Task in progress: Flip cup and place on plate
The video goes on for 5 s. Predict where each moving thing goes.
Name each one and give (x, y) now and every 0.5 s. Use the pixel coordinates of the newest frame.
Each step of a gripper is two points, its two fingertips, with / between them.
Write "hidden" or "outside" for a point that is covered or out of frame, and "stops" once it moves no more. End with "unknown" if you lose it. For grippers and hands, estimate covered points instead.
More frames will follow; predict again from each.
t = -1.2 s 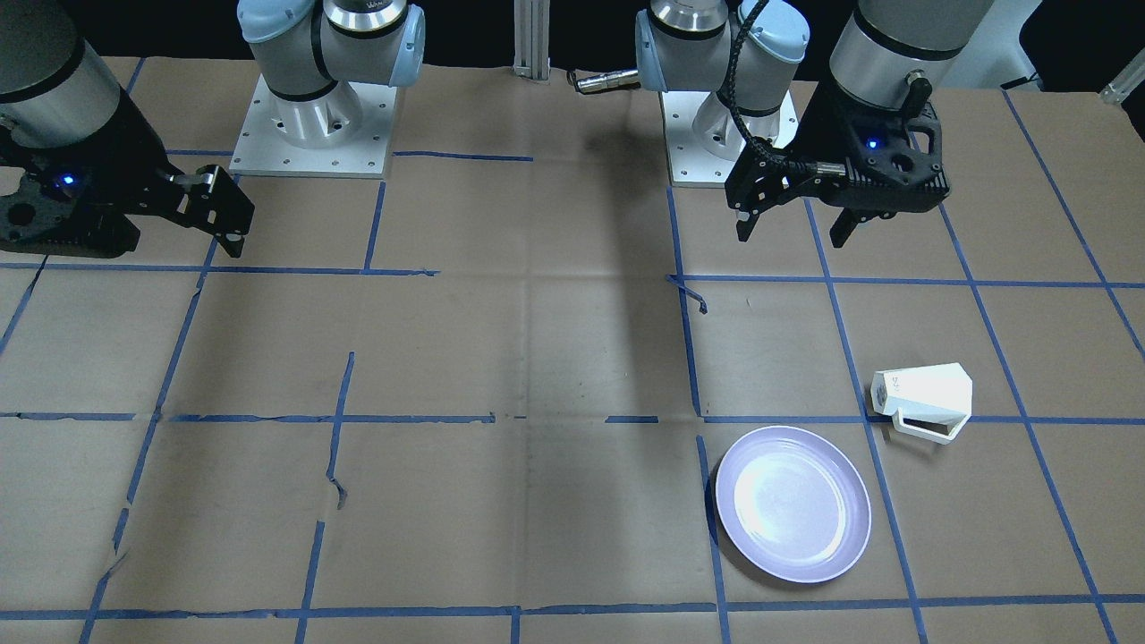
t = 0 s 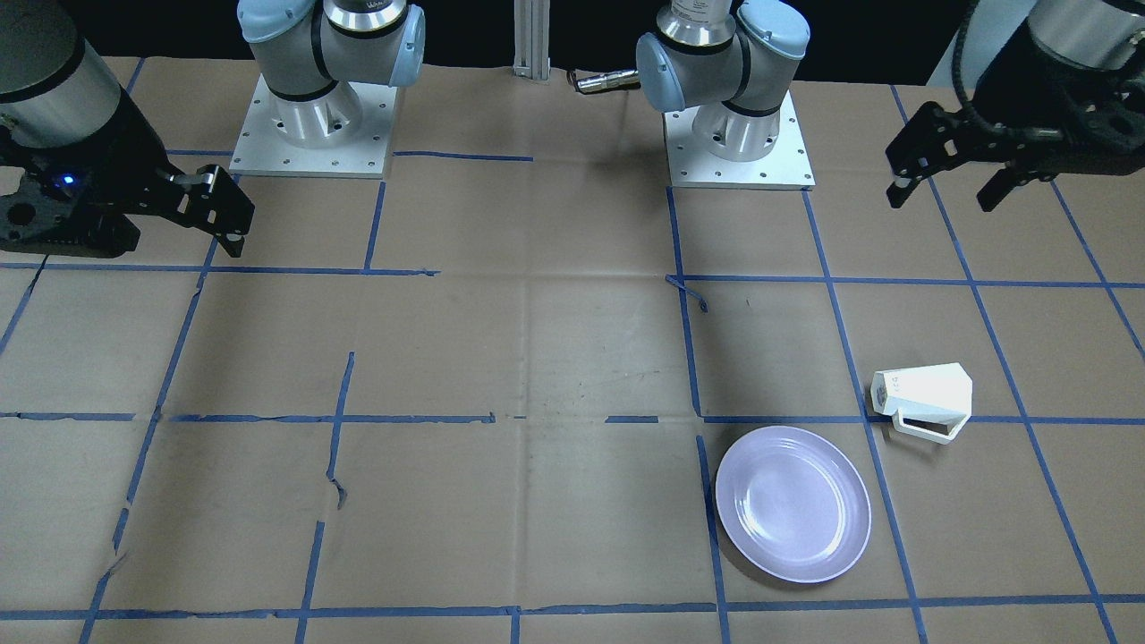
robot's left gripper: (976, 208)/(894, 205) (1084, 184)/(1009, 170) (1123, 217)/(1062, 194) (1096, 301)/(1054, 274) (1059, 365)/(1030, 339) (1018, 396)/(998, 368) (975, 402)/(962, 374) (944, 394)/(936, 373) (937, 382)/(935, 378) (959, 369)/(957, 366) (947, 372)/(943, 369)

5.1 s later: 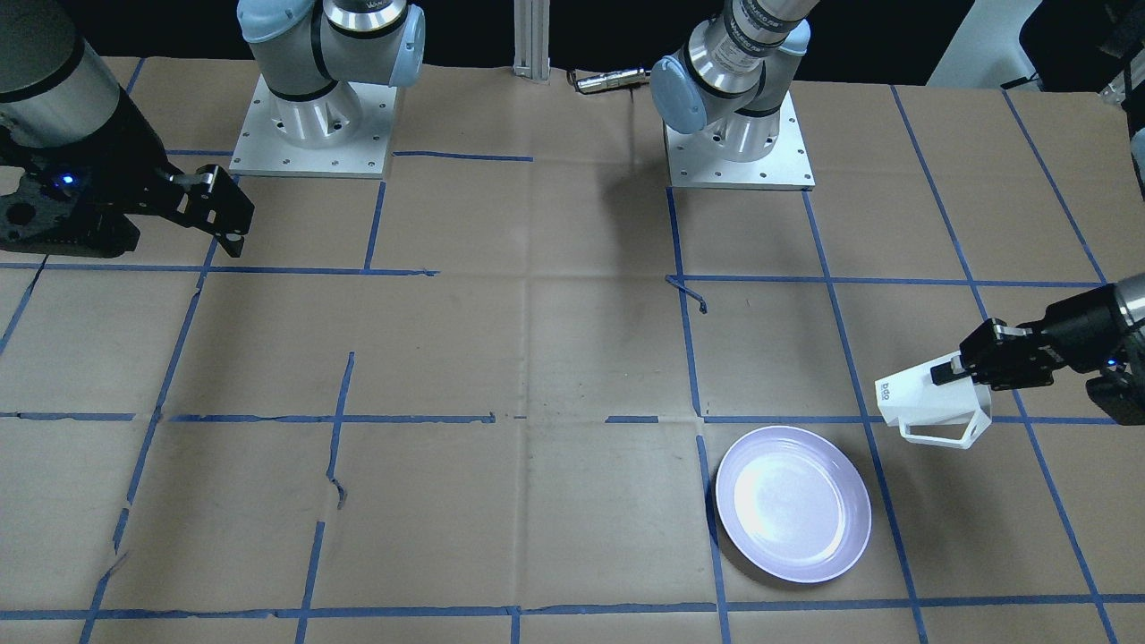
white faceted cup: (932, 399) (887, 445) (841, 491) (821, 493) (803, 483) (792, 477) stops
robot's left gripper: (935, 381)/(930, 378) (868, 427)/(860, 425) (826, 471)/(818, 471) (798, 472)/(789, 472) (783, 469)/(775, 468) (794, 468)/(761, 467) (817, 464)/(746, 461) (831, 416)/(753, 415) (806, 324)/(721, 318) (806, 272)/(718, 263) (813, 260)/(724, 252)

